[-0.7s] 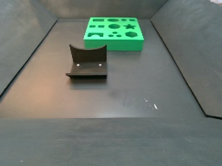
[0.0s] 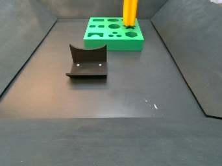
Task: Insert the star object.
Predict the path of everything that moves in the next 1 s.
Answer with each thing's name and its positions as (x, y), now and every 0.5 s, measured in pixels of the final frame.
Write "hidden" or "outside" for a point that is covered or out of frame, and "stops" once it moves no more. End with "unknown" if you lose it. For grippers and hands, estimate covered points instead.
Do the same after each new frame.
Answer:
yellow star peg: (130, 10) (131, 12) (133, 15)

